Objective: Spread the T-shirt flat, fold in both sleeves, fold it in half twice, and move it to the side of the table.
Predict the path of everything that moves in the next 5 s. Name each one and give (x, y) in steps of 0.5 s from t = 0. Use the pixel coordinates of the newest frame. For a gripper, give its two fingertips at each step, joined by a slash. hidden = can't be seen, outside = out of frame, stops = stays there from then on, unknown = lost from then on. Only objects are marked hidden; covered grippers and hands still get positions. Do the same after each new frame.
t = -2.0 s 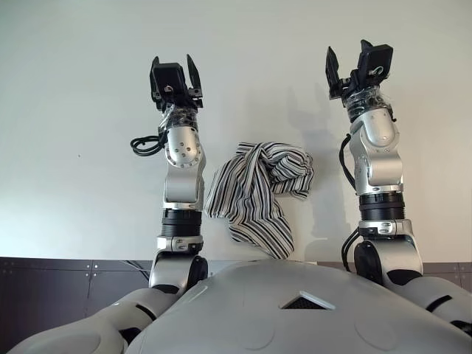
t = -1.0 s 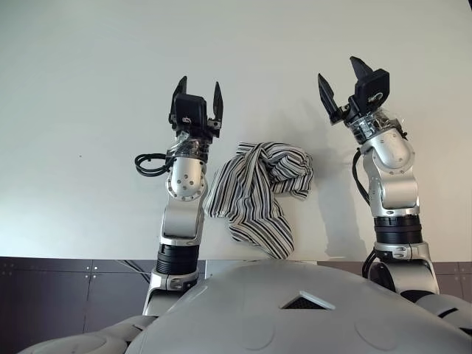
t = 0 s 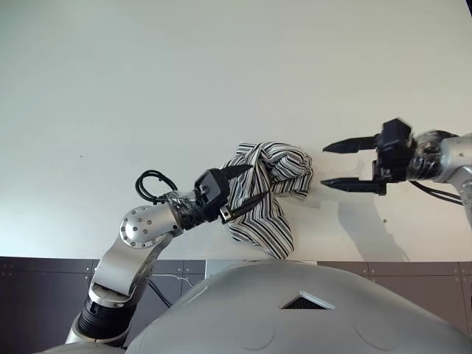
black and white striped T-shirt: (260, 193) (251, 148) (257, 116) (257, 117) (266, 109) (266, 96) (223, 97) (212, 98) (213, 108) (215, 121) (217, 133)
left gripper: (253, 166)/(269, 191) (225, 144)/(242, 164) (209, 98)/(230, 118) (221, 129)/(235, 151) (240, 95)/(257, 122) (220, 32)/(246, 56) (140, 56)/(170, 66) (78, 29)/(112, 54) (106, 61)/(133, 89) (155, 110)/(172, 137) (204, 160)/(211, 186)
right gripper: (320, 182)/(322, 150) (282, 142)/(296, 114) (295, 115)/(311, 87) (276, 190)/(280, 161) (281, 162)/(291, 132) (279, 150)/(293, 122) (286, 148)/(301, 123) (289, 145)/(305, 120) (296, 146)/(311, 120) (305, 149)/(317, 121) (313, 151)/(323, 122)

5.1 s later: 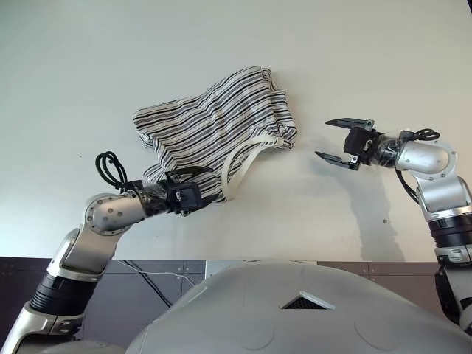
black and white striped T-shirt: (218, 136) (218, 135) (218, 135) (217, 135) (217, 140) (218, 148) (238, 158) (233, 158) (233, 158) (236, 149) (243, 128)
left gripper: (214, 170)/(219, 195) (211, 170)/(213, 191) (208, 171)/(207, 186) (205, 174)/(202, 184) (206, 188)/(204, 197) (209, 209)/(207, 218) (215, 212)/(212, 220) (184, 201)/(181, 209) (188, 198)/(184, 206) (188, 179)/(185, 186) (185, 131)/(185, 137)
right gripper: (315, 152)/(324, 122) (311, 152)/(320, 123) (307, 153)/(315, 124) (305, 149)/(313, 121) (290, 142)/(294, 113) (266, 136)/(263, 106) (299, 157)/(300, 126) (347, 166)/(353, 133) (315, 177)/(311, 150) (309, 157)/(304, 141) (317, 97)/(314, 87)

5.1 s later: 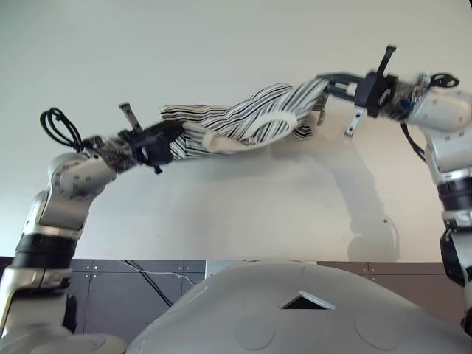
black and white striped T-shirt: (245, 124) (257, 48) (265, 13) (270, 29) (284, 108) (286, 156) (285, 169) (284, 177) (284, 183) (287, 176) (288, 171)
left gripper: (184, 122)/(185, 128) outside outside outside (193, 81)/(191, 91) (209, 156)/(206, 165) (218, 182)/(216, 193) (228, 198)/(226, 212) (234, 195)/(233, 212) (229, 114)/(232, 134) (224, 57)/(231, 78)
right gripper: (319, 86)/(316, 76) outside outside outside (392, 95)/(387, 83) (373, 181)/(370, 172) (361, 191)/(360, 181) (352, 183)/(352, 171) (346, 173)/(347, 160) (352, 156)/(354, 143) (354, 141)/(357, 128)

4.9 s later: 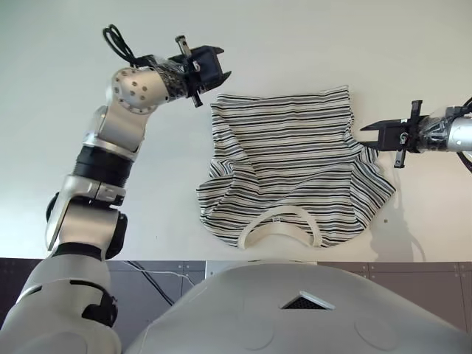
black and white striped T-shirt: (288, 171) (288, 171) (268, 157) (273, 164) (280, 176) (273, 173) (261, 172) (257, 174) (255, 172) (254, 171) (248, 177)
left gripper: (224, 50)/(232, 72) (224, 86)/(229, 103) (199, 75)/(203, 90) (192, 58)/(202, 73) (218, 58)/(231, 73) (234, 87)/(243, 103) (197, 82)/(207, 96) (183, 68)/(192, 84) (195, 30)/(208, 49) (250, 164)/(254, 182) (221, 198)/(221, 213)
right gripper: (358, 143)/(360, 130) (341, 134)/(343, 121) (331, 164)/(330, 151) (338, 192)/(335, 180) (340, 203)/(336, 192) (330, 200)/(326, 190) (332, 200)/(327, 190) (336, 199)/(332, 188) (336, 197)/(333, 184) (336, 202)/(333, 187) (309, 128)/(312, 113)

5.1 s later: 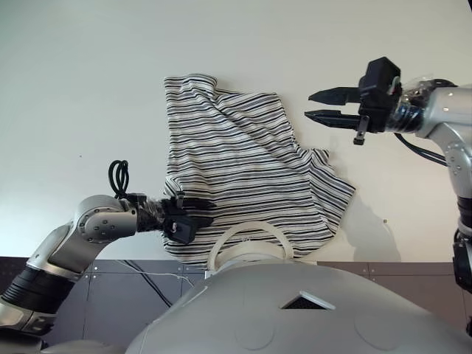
black and white striped T-shirt: (246, 178) (247, 179) (247, 179) (248, 178) (249, 175) (250, 173) (250, 173) (250, 171) (251, 170) (260, 146) (269, 124)
left gripper: (215, 204)/(214, 220) (236, 191)/(235, 207) (257, 177)/(257, 194) (255, 188)/(253, 203) (257, 178)/(255, 194) (256, 158)/(256, 176) (244, 158)/(245, 175) (241, 149)/(243, 166) (225, 134)/(227, 152) (209, 107)/(214, 124) (212, 109)/(219, 127)
right gripper: (304, 114)/(308, 98) (292, 105)/(296, 91) (281, 97)/(285, 84) (275, 111)/(278, 101) (279, 85)/(283, 73) (289, 70)/(296, 57) (316, 127)/(324, 111) (328, 86)/(341, 70) (319, 100)/(329, 81) (318, 124)/(323, 104) (337, 104)/(344, 84)

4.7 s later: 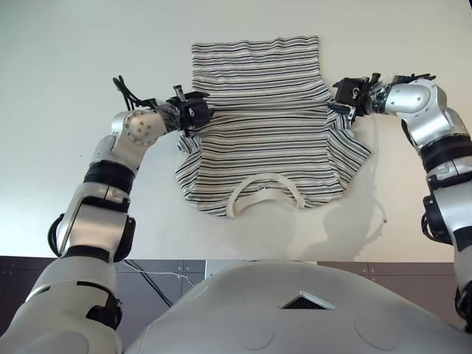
black and white striped T-shirt: (265, 129) (272, 121) (270, 132) (267, 142) (265, 146) (260, 143) (263, 141) (271, 141) (268, 141) (263, 141) (263, 141)
left gripper: (209, 94)/(215, 111) (213, 118)/(222, 137) (201, 128)/(209, 147) (189, 139)/(196, 156) (184, 140)/(188, 156) (183, 132)/(184, 148) (195, 145)/(198, 162) (217, 172)/(223, 191) (198, 176)/(205, 193) (169, 173)/(176, 189) (153, 180)/(163, 184)
right gripper: (327, 105)/(333, 86) (344, 104)/(352, 83) (338, 138)/(344, 118) (333, 173)/(336, 153) (330, 186)/(332, 166) (323, 188)/(325, 168) (329, 183)/(332, 163) (346, 172)/(350, 153) (347, 169)/(352, 149) (344, 167)/(350, 148) (381, 146)/(395, 130)

